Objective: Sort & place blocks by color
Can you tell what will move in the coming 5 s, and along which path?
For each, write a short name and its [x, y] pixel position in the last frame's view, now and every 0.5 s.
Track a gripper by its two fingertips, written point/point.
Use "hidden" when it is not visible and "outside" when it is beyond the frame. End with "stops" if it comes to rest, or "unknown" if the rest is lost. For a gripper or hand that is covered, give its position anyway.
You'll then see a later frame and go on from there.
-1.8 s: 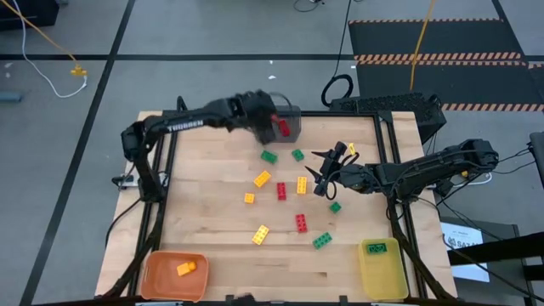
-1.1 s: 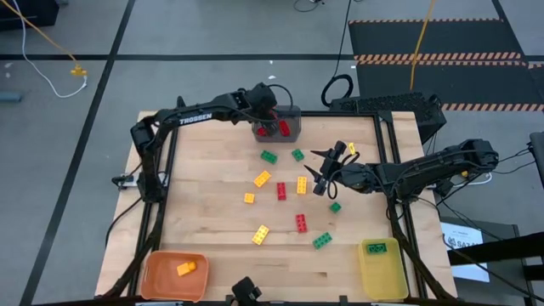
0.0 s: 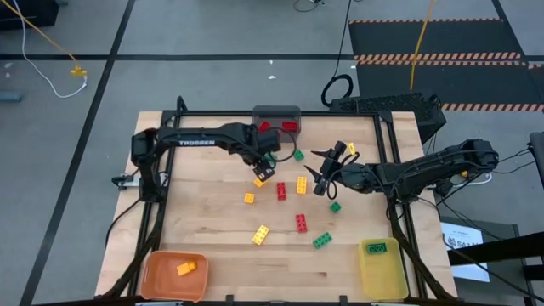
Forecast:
long yellow brick: [262, 178] [262, 178] [262, 178] [259, 177] [253, 174] hidden hidden hidden hidden hidden [194, 281]
robot's left gripper: [256, 157]/[263, 166] [259, 169]/[267, 177] [258, 176]/[265, 184] [258, 177]/[262, 182] [250, 174]/[254, 179] [230, 208]/[234, 215] [196, 252]/[201, 258] [181, 269]/[187, 277] [177, 266]/[187, 280] [180, 263]/[189, 277] [218, 234]/[225, 246]

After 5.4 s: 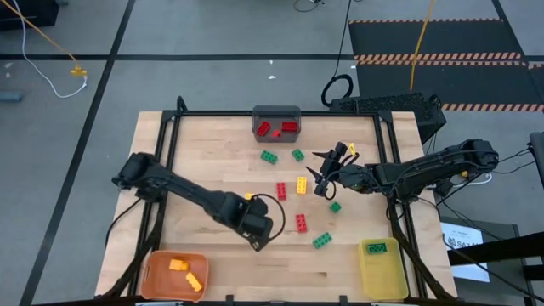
long yellow brick: [194, 281] [194, 281] [194, 281] [194, 281] [194, 281] [194, 281] [194, 281] [194, 281] [191, 285] [187, 290] [187, 290]
long yellow brick: hidden [260, 235] [260, 235] hidden hidden hidden [192, 270] [194, 270] [196, 271] stops
robot's left gripper: [251, 222]/[258, 232] [257, 228]/[265, 239] [255, 228]/[265, 240] [252, 227]/[258, 233] [244, 227]/[248, 232] [215, 245]/[219, 252] [184, 269]/[187, 277] [182, 267]/[186, 275] [186, 260]/[192, 273] [217, 223]/[222, 235] [236, 193]/[238, 205]

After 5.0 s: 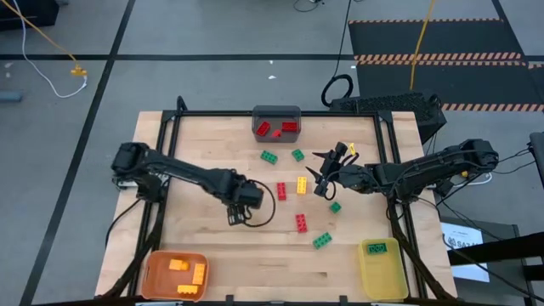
robot's left gripper: [236, 193]/[238, 205] [248, 184]/[247, 196] [250, 190]/[250, 202] [248, 193]/[248, 204] [246, 198]/[246, 204] [224, 231]/[224, 239] [196, 261]/[198, 270] [191, 265]/[193, 275] [186, 259]/[191, 272] [210, 235]/[215, 250] [262, 190]/[267, 201]

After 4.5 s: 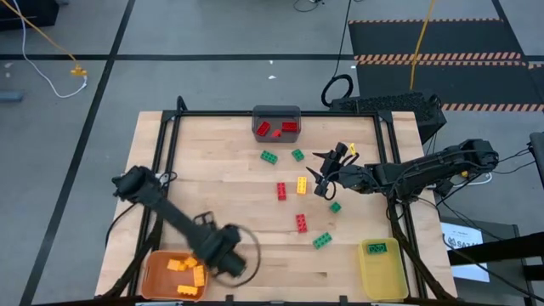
robot's left gripper: [210, 235]/[215, 250] [262, 190]/[267, 201] [274, 174]/[282, 183] [266, 160]/[268, 170] [263, 154]/[262, 165] [263, 155]/[264, 165] [282, 184]/[283, 196] [301, 201]/[301, 213] [299, 193]/[299, 207] [273, 181]/[274, 194] [271, 181]/[271, 195]
robot's right gripper: [306, 166]/[313, 154] [307, 166]/[313, 154] [310, 167]/[315, 155] [312, 166]/[318, 153] [313, 164]/[319, 152] [313, 165]/[319, 152] [321, 190]/[324, 178] [333, 208]/[333, 195] [337, 211]/[336, 198] [332, 209]/[336, 197] [329, 211]/[335, 201]

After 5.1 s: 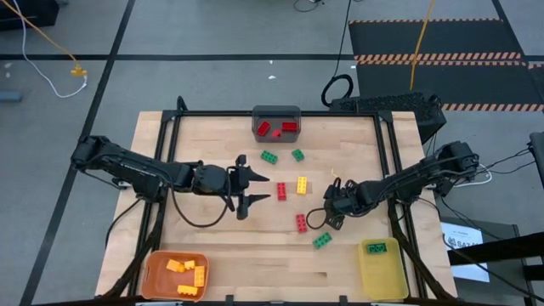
small green brick: hidden hidden [343, 211] [351, 233] hidden [375, 265] stops
robot's right gripper: [330, 211]/[336, 201] [335, 209]/[338, 203] [341, 211]/[344, 207] [360, 244]/[360, 240] [379, 252]/[381, 245] [374, 255]/[378, 243] [338, 245]/[335, 231] [326, 240]/[321, 226] [326, 240]/[322, 227] [321, 233]/[319, 228] [327, 233]/[326, 232]

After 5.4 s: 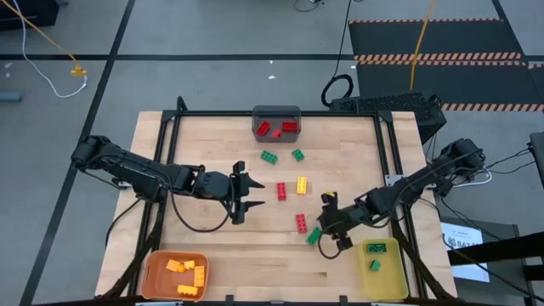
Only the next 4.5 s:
long green brick: [314, 235] [314, 235] [314, 235] [314, 235] [314, 235] [314, 235] [314, 235] [312, 235] [332, 232] [362, 248]
robot's left gripper: [265, 188]/[265, 201] [265, 188]/[265, 201] [265, 188]/[265, 202] [265, 188]/[265, 202] [267, 187]/[267, 201] [269, 186]/[270, 200] [270, 184]/[271, 198] [270, 181]/[270, 194] [267, 173]/[269, 186] [264, 149]/[269, 161]
robot's right gripper: [320, 232]/[317, 221] [317, 230]/[314, 215] [311, 233]/[308, 217] [317, 232]/[313, 218] [319, 240]/[314, 226] [319, 240]/[313, 227] [319, 236]/[315, 226] [318, 234]/[316, 228] [337, 228]/[335, 221] [376, 250]/[374, 244]

